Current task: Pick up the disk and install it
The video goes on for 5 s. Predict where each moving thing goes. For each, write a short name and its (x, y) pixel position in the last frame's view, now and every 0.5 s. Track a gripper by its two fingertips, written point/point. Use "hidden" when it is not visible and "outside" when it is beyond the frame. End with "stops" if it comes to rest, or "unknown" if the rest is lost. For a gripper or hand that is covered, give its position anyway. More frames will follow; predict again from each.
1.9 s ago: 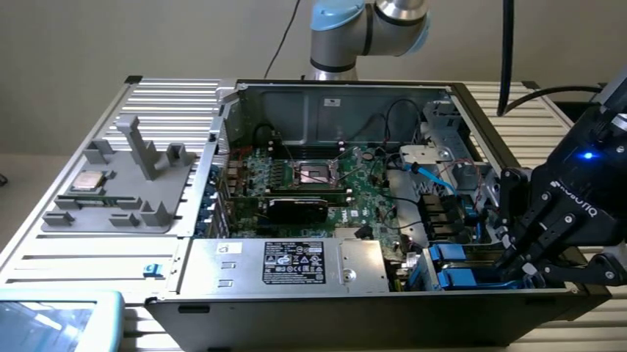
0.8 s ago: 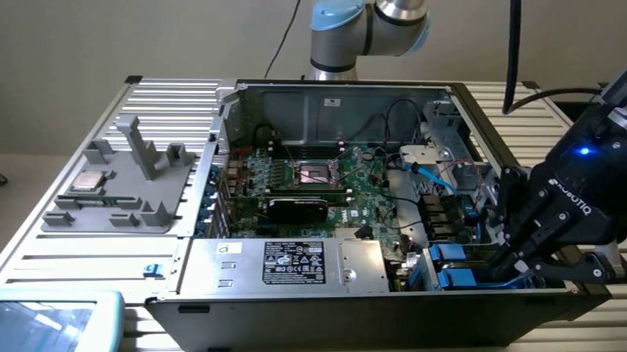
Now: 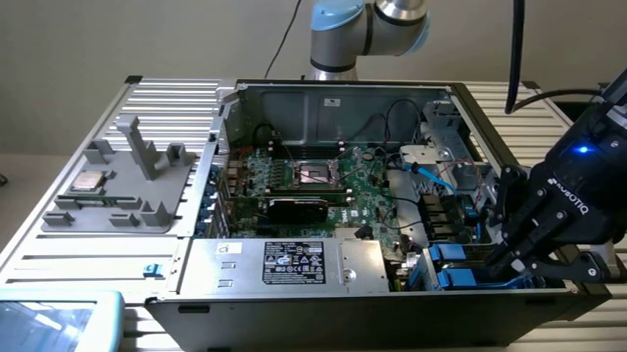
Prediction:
gripper: (499, 271)/(496, 266) (494, 270)/(491, 264) (492, 268)/(489, 263) (490, 267)/(488, 261) (488, 266)/(486, 261) (486, 265)/(484, 259) (490, 263)/(487, 257) (496, 260)/(493, 255) stops

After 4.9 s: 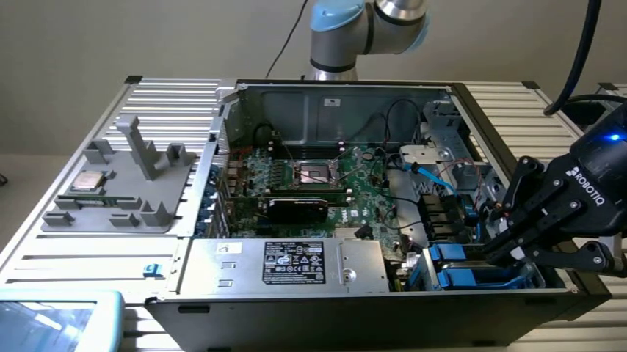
gripper: (495, 260)/(493, 254) (496, 255)/(493, 250) (497, 248)/(495, 243) (497, 246)/(494, 241) (494, 242)/(492, 237) (492, 241)/(489, 236) stops

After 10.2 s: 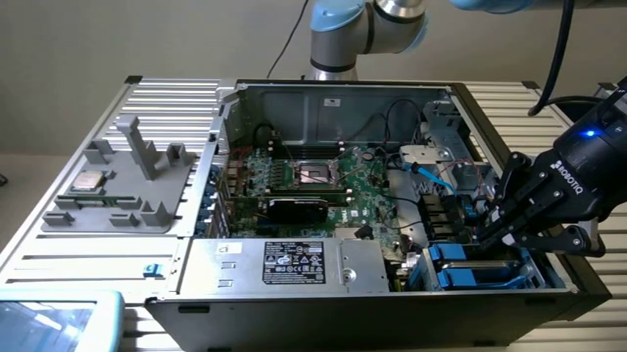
gripper: (489, 247)/(486, 242) (489, 247)/(486, 242) (489, 247)/(486, 242) (493, 250)/(485, 234) (500, 253)/(485, 224) (496, 256)/(480, 222) (492, 256)/(476, 223) (492, 256)/(476, 223) (493, 256)/(476, 223) (497, 258)/(480, 224) (502, 260)/(484, 226)

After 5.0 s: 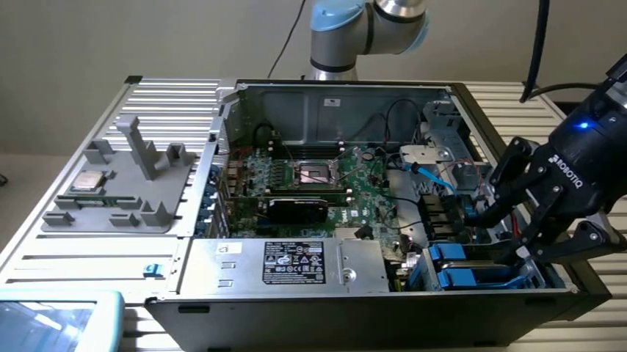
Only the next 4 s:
gripper: (502, 260)/(484, 226) (508, 262)/(487, 228) (513, 265)/(489, 231) (513, 265)/(489, 231) (516, 259)/(493, 226) (522, 258)/(498, 225) (523, 258)/(498, 225) (518, 255)/(499, 229) (519, 253)/(500, 227)

